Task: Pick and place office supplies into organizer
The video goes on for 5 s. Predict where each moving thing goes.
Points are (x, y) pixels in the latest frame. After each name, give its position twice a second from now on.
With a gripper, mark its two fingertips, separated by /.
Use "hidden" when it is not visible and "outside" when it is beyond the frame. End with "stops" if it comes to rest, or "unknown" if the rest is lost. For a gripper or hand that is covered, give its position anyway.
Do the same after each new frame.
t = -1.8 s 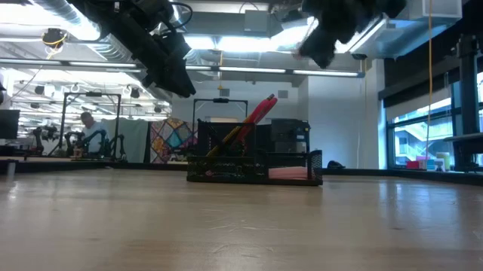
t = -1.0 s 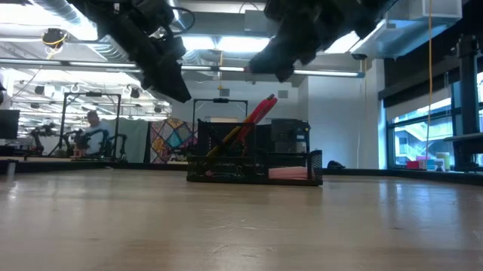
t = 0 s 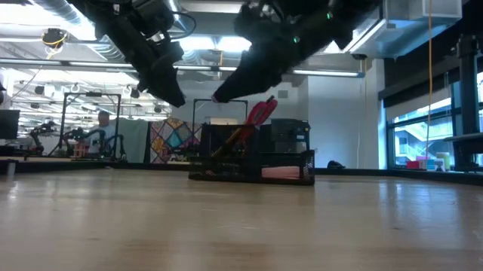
robot's right gripper: (216, 98)/(217, 100) (235, 104)/(235, 104) (234, 103)/(235, 103) (228, 130)/(229, 128) (229, 135)/(230, 133) (231, 137)/(232, 134) (231, 139)/(234, 133) (230, 141)/(234, 135) (230, 141)/(234, 135) (234, 137)/(236, 127) (218, 109)/(222, 101)

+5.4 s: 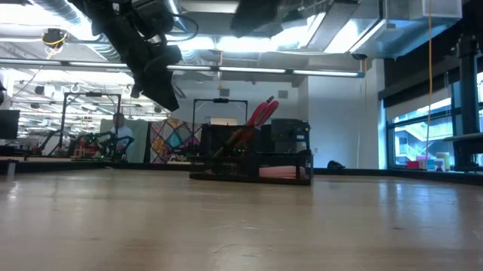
robot's left gripper: (174, 110)/(177, 109) (178, 107)/(181, 106) (170, 103)/(177, 103) (163, 127)/(168, 127) (188, 135)/(192, 134) (185, 133)/(189, 131) (190, 134)/(194, 132) (171, 122)/(173, 119) (159, 146)/(160, 143) (145, 144)/(146, 140) (135, 139)/(137, 135)
robot's right gripper: (229, 30)/(233, 37) (284, 49)/(289, 54) (300, 53)/(306, 58) (305, 62)/(310, 63) (309, 66)/(314, 66) (314, 69)/(320, 68) (314, 68)/(321, 67) (312, 62)/(319, 61) (314, 62)/(322, 61) (317, 63)/(326, 62) (318, 63)/(326, 62)

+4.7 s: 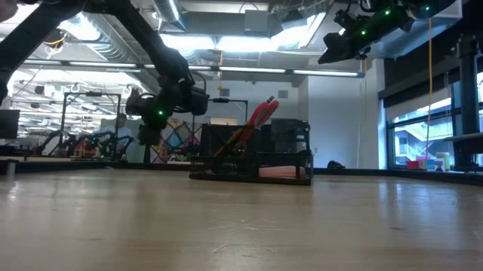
robot's left gripper: (141, 143)/(142, 140) (134, 131)/(137, 128) (137, 127)/(140, 124) (130, 125)/(134, 123) (127, 127)/(130, 125) (123, 133)/(127, 131) (113, 141)/(116, 139) (105, 143)/(106, 141) (108, 144)/(109, 142) (116, 149)/(118, 148) (144, 137)/(148, 136)
robot's right gripper: (318, 63)/(326, 62) (318, 62)/(326, 61) (315, 64)/(323, 64) (308, 58)/(317, 58) (307, 59)/(317, 59) (307, 60)/(317, 60) (307, 60)/(317, 60) (307, 60)/(317, 60) (308, 63)/(317, 63) (308, 68)/(318, 68) (303, 66)/(311, 68)

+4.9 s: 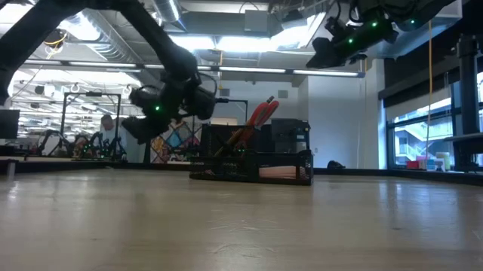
robot's left gripper: (137, 142)/(141, 141) (164, 96)/(170, 97) (162, 56)/(167, 56) (150, 57)/(156, 55) (164, 72)/(169, 71) (145, 67)/(151, 66) (126, 66)/(133, 67) (133, 102)/(139, 102) (143, 101)/(150, 101) (124, 131)/(130, 132) (101, 142)/(107, 143)
robot's right gripper: (306, 67)/(315, 67) (303, 68)/(310, 70) (302, 69)/(308, 71) (302, 70)/(308, 72) (302, 72)/(308, 75) (303, 75)/(309, 78) (302, 78)/(308, 80) (298, 80)/(303, 82) (297, 77)/(303, 80) (295, 70)/(301, 73) (295, 72)/(302, 75)

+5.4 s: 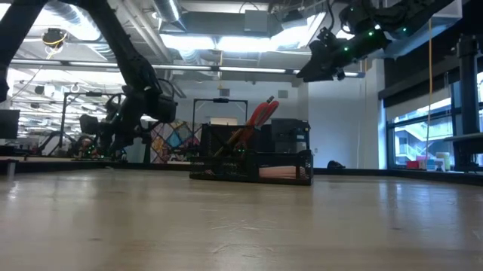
robot's left gripper: (102, 150)/(108, 151) (112, 156)/(118, 156) (111, 156)/(117, 155) (110, 156)/(116, 156) (111, 154)/(116, 154) (120, 156)/(125, 156) (118, 158)/(123, 158) (117, 157)/(122, 157) (119, 153)/(125, 154) (114, 155)/(119, 157) (108, 156)/(113, 158)

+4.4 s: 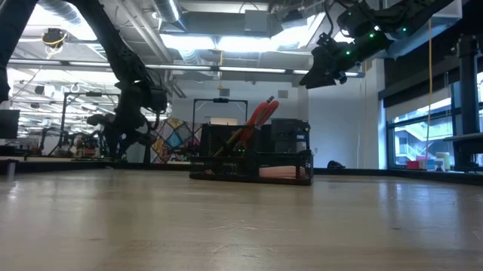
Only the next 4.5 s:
small paper clip: (109, 168) (109, 168) (109, 168) (109, 168) (116, 168) (133, 170) (144, 173) (148, 175) stops
robot's left gripper: (113, 155)/(119, 157) (107, 156)/(113, 157) (104, 167)/(108, 168) (104, 172)/(109, 173) (116, 172)/(120, 173) (134, 172)/(138, 174) (140, 174)/(145, 176) (142, 176)/(147, 178) (145, 174)/(149, 176) (146, 173)/(150, 175)

